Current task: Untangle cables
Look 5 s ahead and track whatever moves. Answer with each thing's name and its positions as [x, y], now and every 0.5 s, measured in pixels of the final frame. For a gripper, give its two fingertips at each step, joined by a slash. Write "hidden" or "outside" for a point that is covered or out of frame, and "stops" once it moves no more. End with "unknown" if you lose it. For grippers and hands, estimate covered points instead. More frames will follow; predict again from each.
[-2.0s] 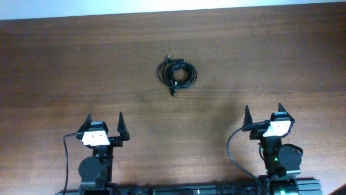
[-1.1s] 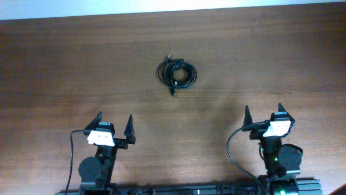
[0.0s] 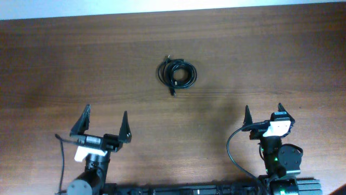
short black cable: [176, 74] [176, 74] [176, 74] [176, 74] [176, 74] [175, 74] [176, 76] [179, 79] [183, 82] [181, 83] [178, 78]
long black cable: [177, 74] [177, 74] [177, 74] [177, 74] [176, 76] [173, 77] [171, 79] [170, 79] [169, 79] [169, 80] [170, 81]
coiled black cable: [178, 75] [178, 75] [178, 75] [178, 75] [178, 78] [177, 81] [176, 86] [174, 93] [173, 101] stops
robot's left gripper: [90, 104]/[125, 111] [114, 82]/[142, 87] [118, 83]/[143, 87] [125, 90]/[148, 90] [129, 93]/[151, 92] [130, 93]/[152, 92] [138, 85]/[157, 81] [137, 85]/[156, 81] [137, 85]/[156, 80] [156, 67]/[166, 78] [168, 66]/[170, 70]
robot's right gripper: [248, 106]/[277, 104] [232, 112]/[253, 105] [244, 96]/[270, 89] [194, 82]/[213, 86] [190, 63]/[205, 66] [187, 70]/[187, 71] [171, 40]/[171, 40] [179, 41]/[179, 41] [183, 50]/[183, 50] [177, 48]/[177, 48] [167, 48]/[167, 48]

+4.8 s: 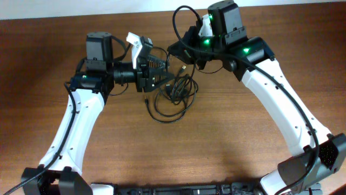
short black cable: [181, 83] [175, 70] [170, 56] [166, 45] [166, 37] [145, 29] [110, 40] [105, 53] [107, 54] [118, 56] [116, 53]
long black cable: [169, 80] [171, 83] [174, 86] [176, 89] [176, 87] [179, 85] [184, 83] [186, 83] [191, 82] stops
coiled black cable: [172, 101] [176, 104] [180, 106] [184, 108] stops
robot's left gripper: [168, 65]/[173, 76] [169, 59]/[169, 59] [147, 2]/[147, 2] outside outside outside outside [96, 27]/[96, 27] [88, 29]/[88, 29] [109, 34]/[109, 34] [107, 34]/[107, 34]
robot's right gripper: [169, 50]/[169, 50] [176, 46]/[190, 58] [189, 52]/[206, 63] [193, 58]/[213, 68] [171, 76]/[192, 73] [191, 74]/[191, 74] [186, 76]/[210, 79] [183, 62]/[206, 68] [218, 54]/[243, 64] stops

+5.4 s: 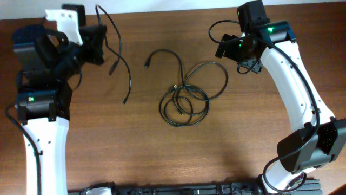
short black cable: [115, 51] [100, 47] [80, 47] [59, 47] [51, 49] stops
robot's left gripper: [104, 27]/[104, 27] [85, 16]/[85, 16] outside [27, 26]/[40, 18] [26, 64]/[49, 50] [81, 41]/[104, 37] [123, 56]/[146, 55] [152, 70]/[174, 73] [185, 98]/[202, 96] [190, 98]/[205, 96] [197, 96]/[202, 95]
robot's right gripper: [220, 53]/[245, 64] [220, 53]/[245, 64] [220, 53]/[245, 64] [220, 53]/[245, 64] [220, 53]/[245, 64] [220, 53]/[245, 64] [220, 53]/[245, 64] [224, 53]/[249, 63] [254, 51]/[278, 66] stops

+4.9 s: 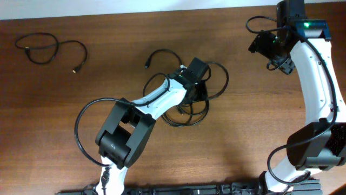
long black cable: [191, 82] [202, 82] [202, 81] [202, 81] [202, 81] [203, 81] [203, 80] [178, 63] [166, 33] [138, 48] [115, 64]
robot's left gripper: [195, 97]/[204, 95] [201, 91]/[201, 91] [176, 63]/[197, 57] [192, 89]/[217, 87] [195, 97]/[209, 95] [203, 97]/[203, 97] [204, 78]/[204, 78] [142, 15]/[142, 15] outside outside outside

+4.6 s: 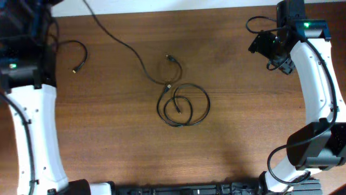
long black cable: [132, 51] [110, 68] [88, 84] [79, 98] [76, 106] [69, 107] [64, 107] [63, 106] [51, 107] [45, 109] [43, 111]
robot's left gripper: outside outside [16, 80]/[16, 80] [1, 89]/[6, 82] [14, 86]/[27, 69] [97, 63]/[118, 59] [114, 59]/[128, 59] [120, 60]/[120, 60] [53, 44]/[53, 44] outside outside/[3, 93]

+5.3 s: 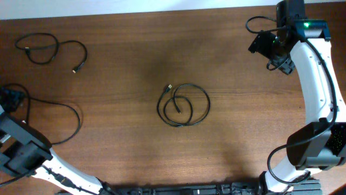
long black cable: [41, 113] [40, 112] [39, 108] [39, 105] stops
robot's left gripper: [8, 124]/[19, 105] [27, 149]/[40, 128] [41, 129]/[44, 123] [20, 117]/[30, 94] [107, 63]/[126, 56] [123, 64]/[147, 62] [123, 64]/[147, 62] [123, 64]/[147, 62] [123, 64]/[147, 62] [123, 64]/[147, 63] [123, 67]/[147, 65]

